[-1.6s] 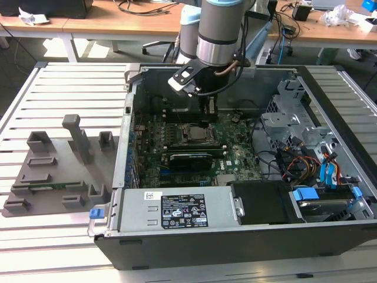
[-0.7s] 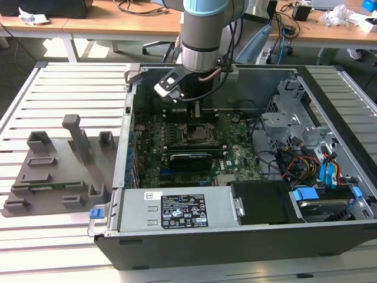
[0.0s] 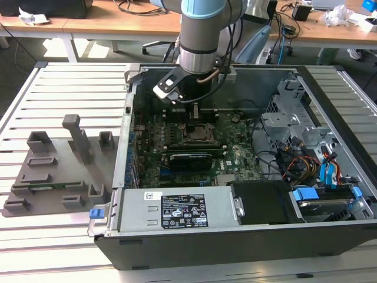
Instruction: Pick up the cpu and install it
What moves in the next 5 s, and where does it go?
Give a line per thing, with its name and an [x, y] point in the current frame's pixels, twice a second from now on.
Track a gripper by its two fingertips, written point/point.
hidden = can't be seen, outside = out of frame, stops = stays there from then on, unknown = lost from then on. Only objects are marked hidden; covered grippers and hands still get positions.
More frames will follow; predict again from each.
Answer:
gripper: [190, 131]/[189, 131] [190, 131]/[190, 131] [191, 132]/[191, 132] [196, 133]/[196, 132] [197, 130]/[197, 130] [194, 129]/[193, 129] [189, 130]/[189, 130] [188, 130]/[188, 130] [188, 131]/[188, 131] [189, 132]/[189, 132] [195, 132]/[195, 132]

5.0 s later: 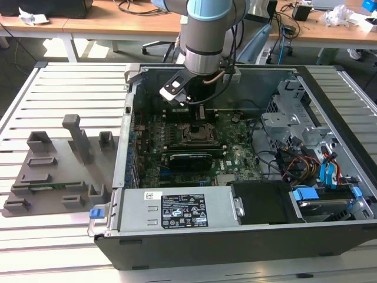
gripper: [195, 132]/[195, 132] [196, 127]/[196, 127] [197, 122]/[197, 122] [197, 117]/[197, 117] stops

